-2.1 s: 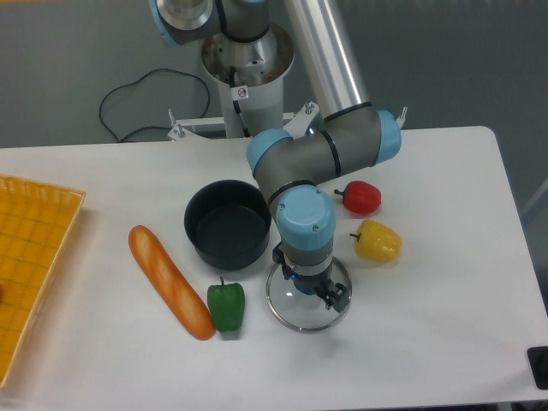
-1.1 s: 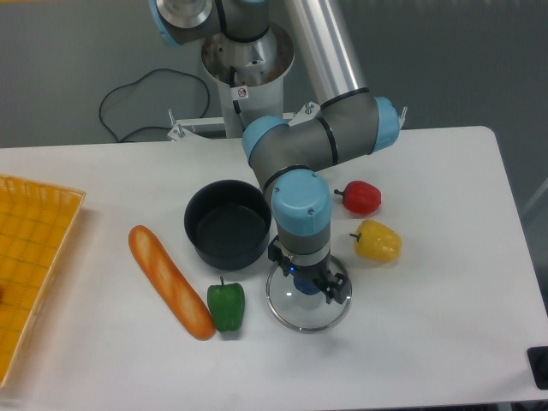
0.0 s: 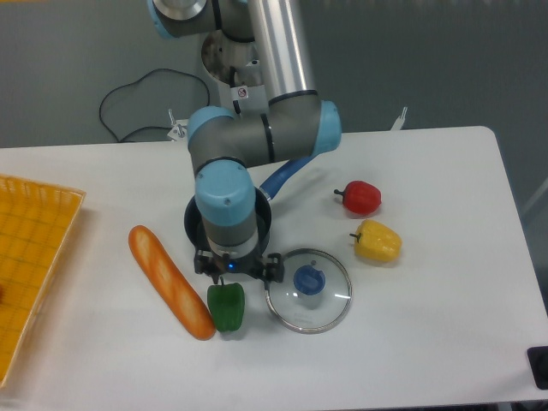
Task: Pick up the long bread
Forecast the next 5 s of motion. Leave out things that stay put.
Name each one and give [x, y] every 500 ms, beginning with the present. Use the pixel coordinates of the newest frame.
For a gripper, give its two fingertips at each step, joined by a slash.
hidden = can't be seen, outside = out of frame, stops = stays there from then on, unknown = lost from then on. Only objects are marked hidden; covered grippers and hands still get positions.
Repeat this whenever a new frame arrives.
long bread: [171, 283] [171, 283] [171, 283] [171, 283] [171, 283] [171, 283] [171, 283] [172, 284] [172, 285] [169, 289] [167, 297]
green bell pepper: [226, 306] [226, 306] [226, 306] [226, 306] [226, 306] [226, 306] [226, 306] [228, 304] [234, 296] stops
gripper: [266, 287]/[219, 282] [219, 263]/[174, 261] [184, 256]/[138, 255] [179, 258]/[135, 257] [176, 259]/[133, 258] [177, 258]/[134, 257] [177, 258]/[134, 257] [168, 260]/[143, 260] [157, 260]/[154, 260] [153, 264]/[150, 264] [145, 273]/[141, 273]

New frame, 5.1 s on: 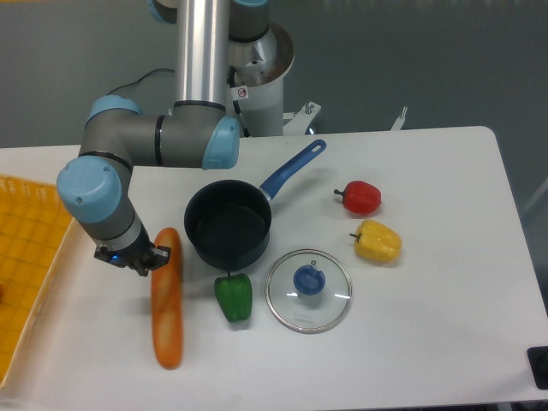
long bread: [167, 298] [170, 300] [170, 300] [170, 300] [170, 300] [170, 300] [170, 300] [170, 300] [167, 302] [157, 306] [163, 302]
gripper: [145, 274]/[141, 273] [174, 269]/[129, 265] [196, 271]/[150, 271] [192, 271]/[149, 272] [193, 268]/[150, 269] [191, 268]/[150, 268] [186, 270]/[154, 270] [174, 271]/[166, 271] [170, 272]/[170, 272] [160, 276]/[160, 276] [153, 270]/[153, 270]

